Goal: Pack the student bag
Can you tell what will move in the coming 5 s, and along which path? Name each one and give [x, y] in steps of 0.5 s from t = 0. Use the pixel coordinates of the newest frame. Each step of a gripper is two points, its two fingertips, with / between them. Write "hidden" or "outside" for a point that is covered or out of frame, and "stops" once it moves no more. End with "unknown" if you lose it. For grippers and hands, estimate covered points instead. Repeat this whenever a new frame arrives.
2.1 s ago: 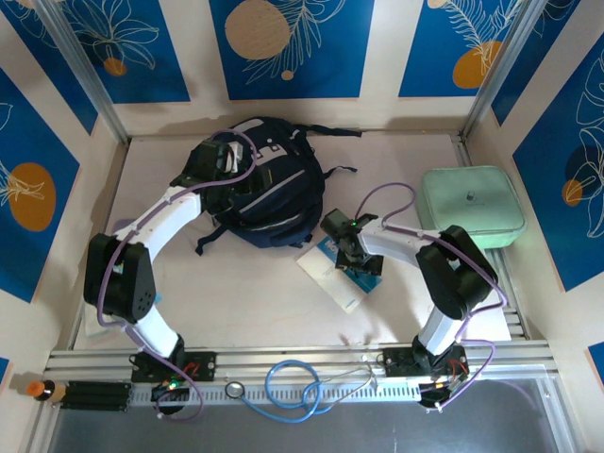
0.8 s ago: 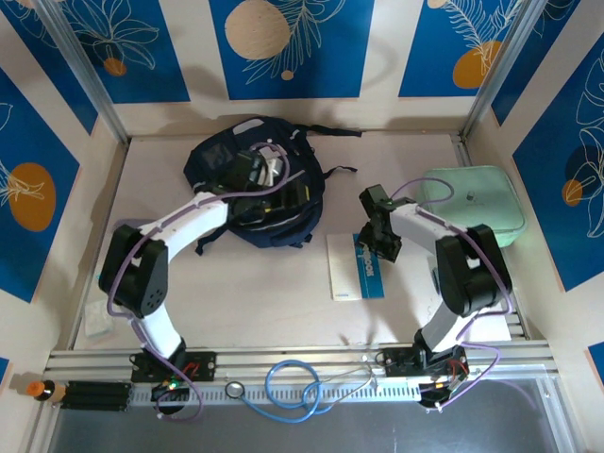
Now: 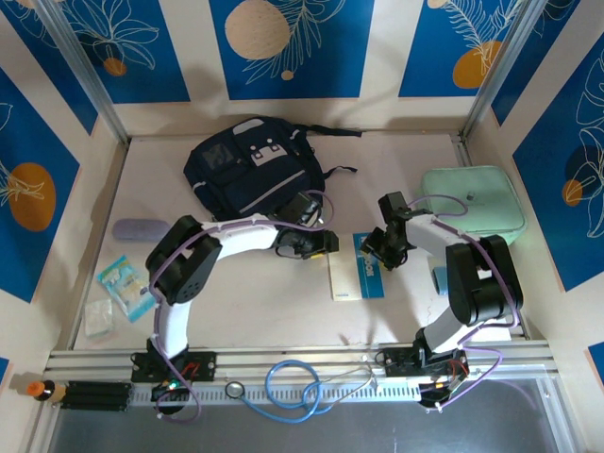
white and teal notebook: [356, 267] [356, 267] [356, 266] [356, 261] [350, 250] [314, 187] [304, 169] [305, 167] [307, 168] [324, 171] [355, 173]
robot's left gripper: [323, 254]/[336, 251] [325, 258]/[334, 255] [327, 257]/[335, 254] [338, 247]/[343, 245] [333, 239]/[334, 239] [292, 165]/[292, 164] [286, 160]/[286, 160] [286, 159]/[286, 159] [284, 164]/[284, 163] [265, 185]/[281, 172] [266, 187]/[292, 196]
robot's right gripper: [367, 254]/[381, 263] [367, 253]/[380, 263] [366, 253]/[379, 263] [366, 253]/[379, 263] [366, 248]/[380, 260] [350, 216]/[364, 233] [326, 194]/[332, 213] [313, 177]/[315, 193] [320, 181]/[321, 186] [332, 184]/[332, 184] [369, 190]/[369, 190]

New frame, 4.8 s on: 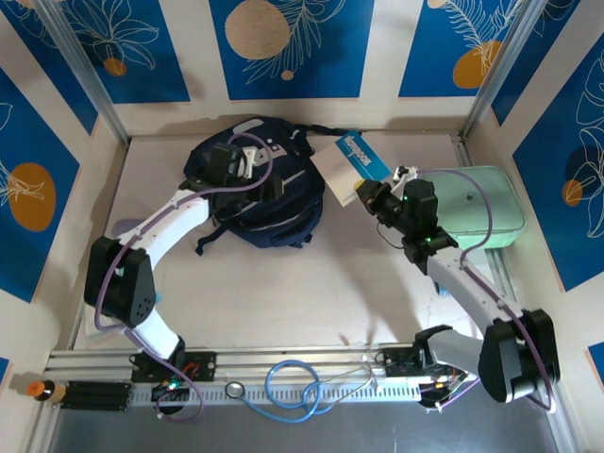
navy backpack: [258, 181] [258, 181] [258, 181] [258, 181] [264, 191] [268, 193] [272, 196] stops
white and teal notebook: [350, 168] [366, 182] [370, 186] [376, 190] [367, 207] [318, 204] [303, 188] hidden hidden hidden hidden
robot's left gripper: [251, 188]/[279, 188] [278, 199]/[295, 210] [276, 199]/[286, 206] [280, 199]/[281, 200] [274, 177]/[274, 177] [282, 177]/[283, 178] [284, 174]/[284, 175] [279, 170]/[279, 170] [277, 170]/[278, 170] [279, 172]/[279, 172] [263, 193]/[285, 191]
robot's right gripper: [359, 185]/[359, 185] [373, 200]/[374, 200] [374, 203]/[374, 203] [379, 205]/[379, 205] [374, 221]/[374, 221] [329, 215]/[329, 216] [308, 201]/[308, 202] [293, 196]/[294, 198] [296, 188]/[303, 206] [327, 201]/[336, 222] [364, 206]/[379, 227]

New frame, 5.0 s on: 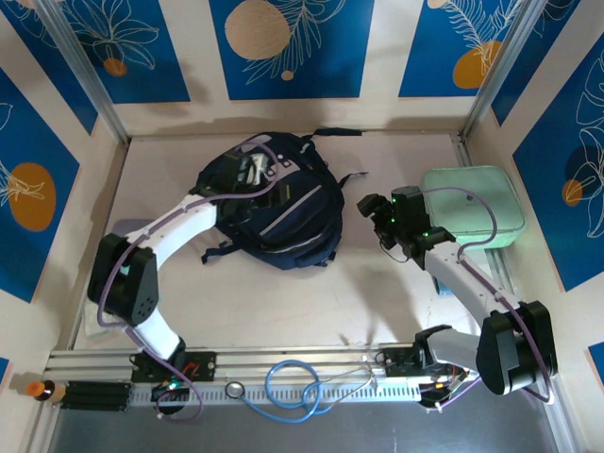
navy backpack: [275, 198] [275, 198] [275, 198] [282, 195] [289, 191] [299, 187] [304, 186] stops
robot's left gripper: [261, 194]/[283, 192] [207, 230]/[220, 217] [215, 228]/[221, 220] [219, 221]/[220, 220] [238, 215]/[238, 215] [272, 220]/[272, 220] [278, 218]/[278, 217] stops
robot's right gripper: [364, 206]/[379, 227] [344, 221]/[364, 239] [322, 229]/[340, 242] [319, 232]/[333, 242] [341, 207]/[353, 216] [369, 200]/[389, 209] [317, 240]/[330, 240] [297, 235]/[306, 235] [300, 224]/[310, 225] [306, 225]/[311, 226] [312, 227]/[319, 227]

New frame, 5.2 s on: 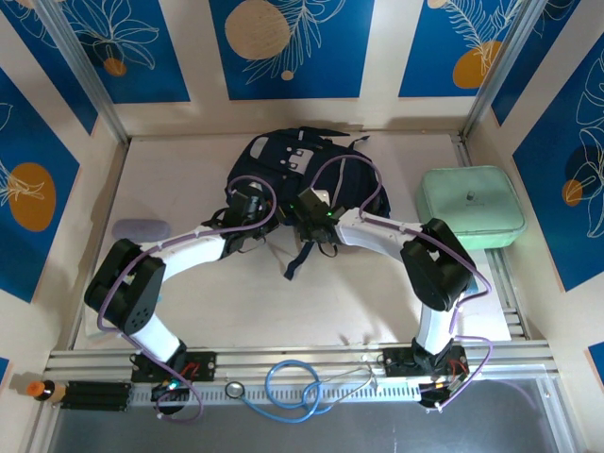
navy backpack: [307, 186] [308, 185] [304, 184] [289, 183] [279, 186] [279, 186] [279, 186] [279, 186] [279, 186] [279, 186] [285, 190]
robot's left gripper: [281, 215]/[281, 215] [280, 215]/[281, 215] [271, 213]/[272, 213] [229, 213]/[239, 206] [235, 233]/[244, 222] [247, 231]/[252, 221] [251, 231]/[252, 230] [252, 231]/[253, 230] [252, 231]/[253, 230] [252, 231]/[252, 230] [245, 222]/[246, 221]
robot's right gripper: [313, 227]/[318, 227] [333, 237]/[335, 236] [346, 236]/[347, 236] [293, 240]/[293, 240] [264, 240]/[265, 240] [264, 241]/[265, 241] [278, 244]/[278, 244] [309, 240]/[310, 240] [308, 239]/[310, 239] [332, 231]/[332, 231] [320, 240]/[321, 240]

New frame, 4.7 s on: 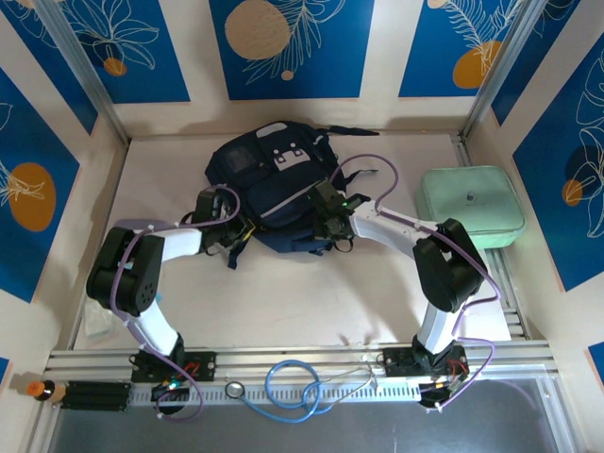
navy backpack: [279, 186] [289, 193] [301, 193] [301, 191] [302, 191] [302, 191] [302, 191] [301, 191] [300, 190] [298, 188] [297, 185]
robot's left gripper: [251, 229]/[252, 228] [244, 224]/[245, 223] [234, 211]/[241, 206] [234, 229]/[247, 221] [236, 230]/[249, 222] [241, 228]/[242, 227] [241, 228]/[242, 227] [241, 227]/[242, 226] [240, 226]/[241, 226] [238, 223]/[239, 222] [238, 220]/[239, 219]
robot's right gripper: [330, 231]/[330, 231] [309, 255]/[310, 255] [278, 251]/[278, 250] [266, 246]/[267, 246] [263, 247]/[263, 247] [266, 248]/[267, 248] [299, 248]/[299, 248] [317, 240]/[317, 240] [339, 233]/[340, 233] [347, 223]/[347, 223] [350, 210]/[355, 210]

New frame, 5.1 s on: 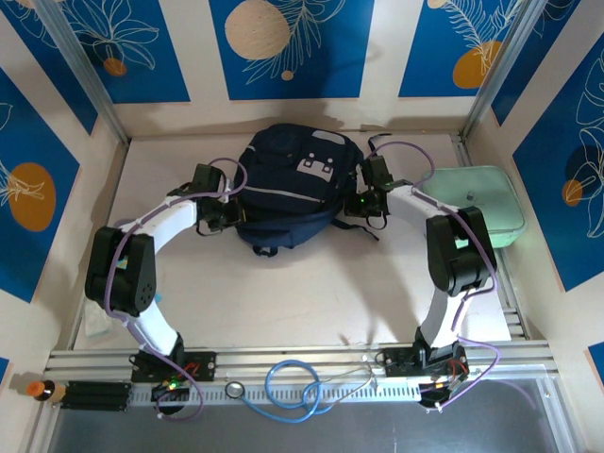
navy backpack: [296, 185] [293, 193] [290, 201] [290, 203] [290, 203] [290, 201] [290, 199] [290, 203] [286, 211] stops
robot's left gripper: [239, 220]/[240, 220] [236, 223]/[237, 223] [241, 244]/[245, 243] [236, 220]/[257, 222] [269, 216]/[286, 230] [283, 222]/[293, 242] [286, 224]/[288, 231] [288, 220]/[288, 222] [283, 224]/[284, 224] stops
robot's right gripper: [350, 208]/[352, 209] [353, 204]/[364, 206] [332, 205]/[347, 209] [312, 219]/[324, 227] [318, 232]/[329, 242] [319, 231]/[329, 241] [334, 220]/[344, 230] [340, 216]/[351, 226] [337, 184]/[349, 192] [332, 172]/[340, 177] [324, 187]/[329, 190]

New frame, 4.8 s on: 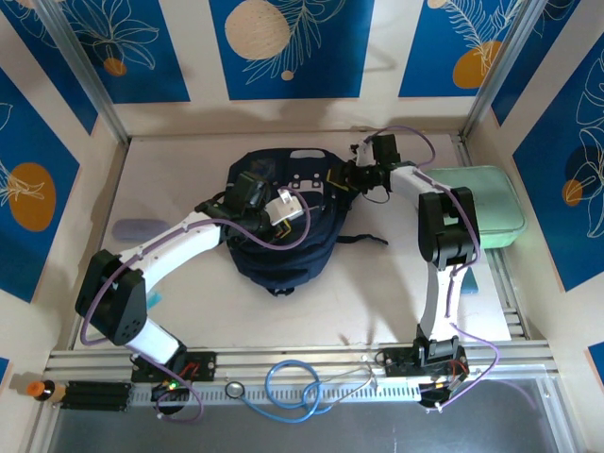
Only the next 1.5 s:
robot's right gripper: [327, 179]/[334, 183] [325, 193]/[330, 196] stops

